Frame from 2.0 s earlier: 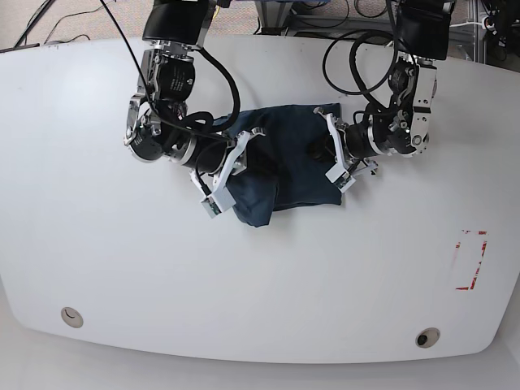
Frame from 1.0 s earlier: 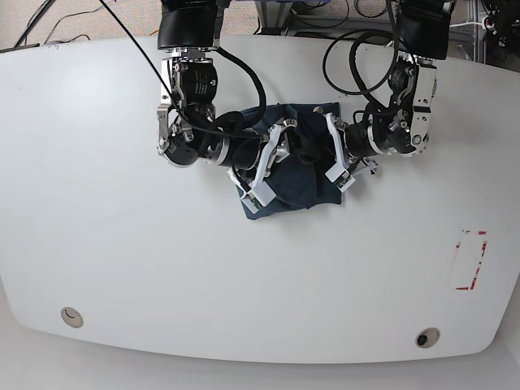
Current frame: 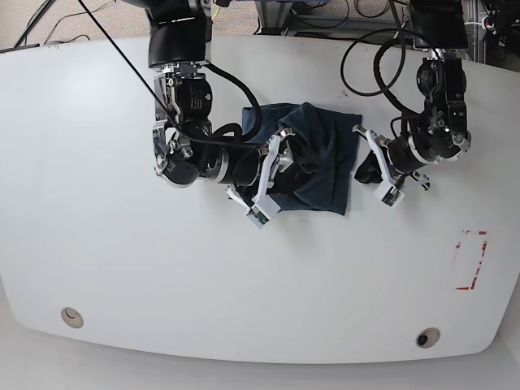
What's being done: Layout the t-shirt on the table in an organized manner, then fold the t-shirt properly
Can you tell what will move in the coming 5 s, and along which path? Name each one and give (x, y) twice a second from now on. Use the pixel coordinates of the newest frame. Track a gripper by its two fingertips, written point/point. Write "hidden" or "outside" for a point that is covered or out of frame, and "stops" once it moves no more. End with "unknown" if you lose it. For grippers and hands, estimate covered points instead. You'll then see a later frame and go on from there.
robot's left gripper: (358, 182)/(358, 182) (405, 205)/(404, 205) (414, 196)/(414, 196) (414, 194)/(414, 194) (424, 202)/(423, 202) (427, 196)/(427, 196) (429, 191)/(429, 191) (437, 192)/(437, 192) (445, 191)/(445, 190) stops
robot's right gripper: (317, 168)/(296, 186) (298, 177)/(277, 195) (270, 177)/(261, 186) (307, 178)/(301, 186) (332, 201)/(326, 209) (282, 177)/(275, 184) (328, 162)/(322, 170) (361, 201)/(355, 207) (327, 198)/(320, 205) (289, 147)/(282, 154) (287, 126)/(281, 134)

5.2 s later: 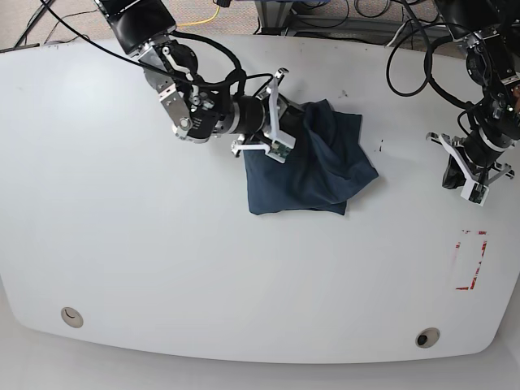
dark blue t-shirt: (305, 158) (307, 156) (307, 156) (307, 156) (307, 156) (309, 157) (313, 158) (315, 154) (315, 151) (315, 151) (323, 151)
robot's left gripper: (446, 190)/(446, 190) (445, 184)/(445, 184) (444, 180)/(444, 180) (440, 175)/(440, 175) (396, 143)/(396, 143) (314, 119)/(314, 118) (337, 144)/(337, 143) (354, 170)/(354, 170) (357, 205)/(357, 204) (333, 168)/(333, 168) (331, 156)/(331, 156)
robot's right gripper: (306, 116)/(300, 124) (344, 120)/(339, 128) (375, 154)/(369, 162) (338, 165)/(332, 173) (291, 213)/(285, 221) (282, 209)/(276, 216) (275, 185)/(269, 192) (278, 161)/(272, 168) (278, 177)/(271, 185) (286, 199)/(279, 205) (286, 172)/(279, 177)

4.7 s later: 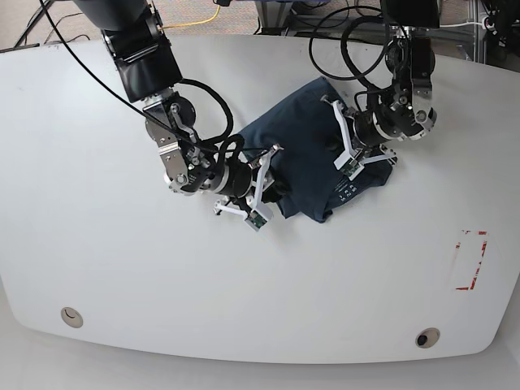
dark blue t-shirt: (315, 151) (328, 150) (336, 149) (336, 149) (337, 149) (365, 148) (427, 139) (466, 127) (472, 125) (476, 127) (488, 134)
robot's left gripper: (328, 151)/(328, 151) (343, 160)/(343, 160) (360, 168)/(360, 167) (327, 187)/(327, 187) (301, 183)/(300, 183) (326, 170)/(326, 170) (397, 161)/(397, 161) (445, 158)/(445, 158) (415, 146)/(415, 146) (419, 108)/(418, 108) (465, 112)/(465, 112)
robot's right gripper: (287, 192)/(280, 198) (288, 159)/(282, 165) (286, 163)/(280, 169) (243, 200)/(236, 208) (235, 186)/(227, 194) (238, 176)/(231, 183) (241, 166)/(233, 174) (241, 166)/(234, 174) (243, 162)/(236, 169) (248, 162)/(241, 170) (248, 162)/(241, 170)

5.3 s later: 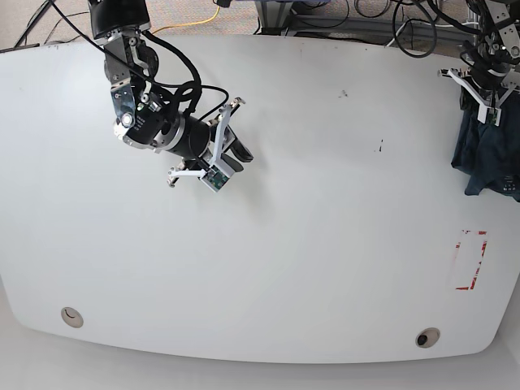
robot's left gripper: (467, 112)/(466, 112) (446, 142)/(446, 142) (463, 154)/(463, 154) (491, 143)/(491, 143) (493, 159)/(493, 159) (447, 191)/(447, 191) (390, 180)/(390, 180) (373, 141)/(373, 141) (384, 93)/(384, 93) (380, 46)/(380, 46) (377, 21)/(376, 20)
robot's right gripper: (249, 162)/(241, 169) (249, 161)/(242, 169) (249, 161)/(242, 169) (249, 161)/(242, 169) (249, 162)/(241, 170) (244, 170)/(236, 179) (208, 180)/(199, 186) (157, 152)/(157, 152) (155, 91)/(154, 91) (160, 45)/(159, 45) (166, 9)/(166, 9)

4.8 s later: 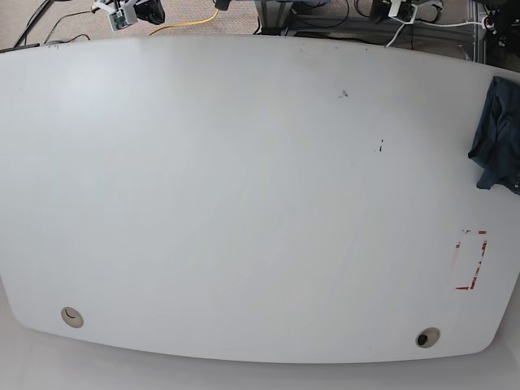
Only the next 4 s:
robot's left gripper: (376, 26)/(376, 26) (376, 5)/(376, 5) outside outside outside outside (351, 2)/(351, 2) (355, 9)/(354, 9) (353, 20)/(353, 20)
robot's right gripper: (161, 24)/(161, 25) outside outside outside outside outside outside (192, 5)/(192, 5) (195, 7)/(195, 7)

